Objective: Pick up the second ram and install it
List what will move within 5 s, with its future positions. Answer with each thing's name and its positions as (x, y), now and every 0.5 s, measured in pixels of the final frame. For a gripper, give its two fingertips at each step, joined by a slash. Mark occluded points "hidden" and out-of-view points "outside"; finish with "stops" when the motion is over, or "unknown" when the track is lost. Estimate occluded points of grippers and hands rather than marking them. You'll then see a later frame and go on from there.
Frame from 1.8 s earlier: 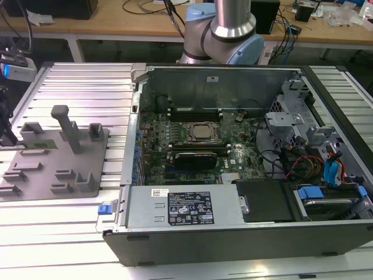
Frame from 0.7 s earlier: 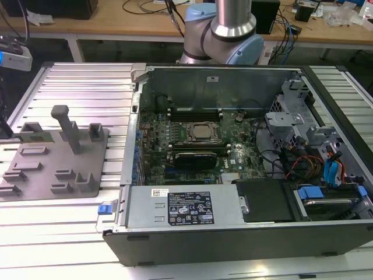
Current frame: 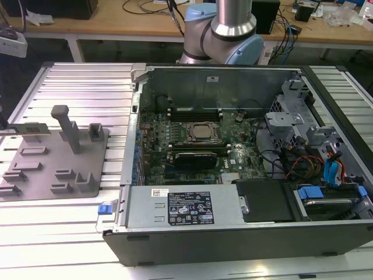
green RAM stick: (10, 129) (6, 122) (1, 114) (0, 103) (0, 94) (0, 87) (0, 83) (0, 83) (9, 83) (21, 83) (39, 84)
gripper: outside outside outside outside outside outside outside outside outside (7, 94)/(7, 94) (25, 94)/(25, 94)

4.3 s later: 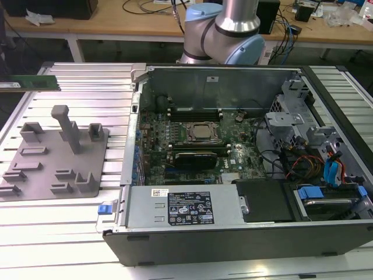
green RAM stick: (14, 83) (32, 84) (50, 84) (69, 84) (87, 84) (105, 84) (122, 85) (138, 85) (153, 86) (168, 88) (184, 93)
gripper: (2, 94)/(2, 94) (17, 94)/(17, 94) (36, 94)/(36, 94) (56, 94)/(56, 94) (74, 94)/(74, 94) (91, 94)/(91, 94) (109, 95)/(109, 95) (125, 95)/(125, 95) (142, 96)/(142, 96) (156, 96)/(156, 96) (174, 102)/(174, 102)

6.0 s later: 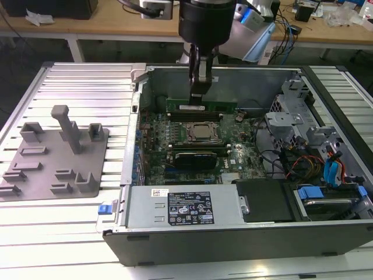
green RAM stick: (202, 106) (202, 112) (202, 117) (201, 121) (200, 124) (199, 128) (199, 130) (200, 131) (201, 133) (201, 134) (201, 136)
gripper: (192, 115)/(192, 115) (193, 120)/(193, 120) (193, 125)/(193, 125) (192, 129)/(192, 129) (191, 132)/(191, 132) (190, 135)/(190, 135) (191, 137)/(191, 137) (191, 138)/(191, 138) (192, 140)/(192, 140) (192, 141)/(192, 141) (192, 143)/(192, 143)

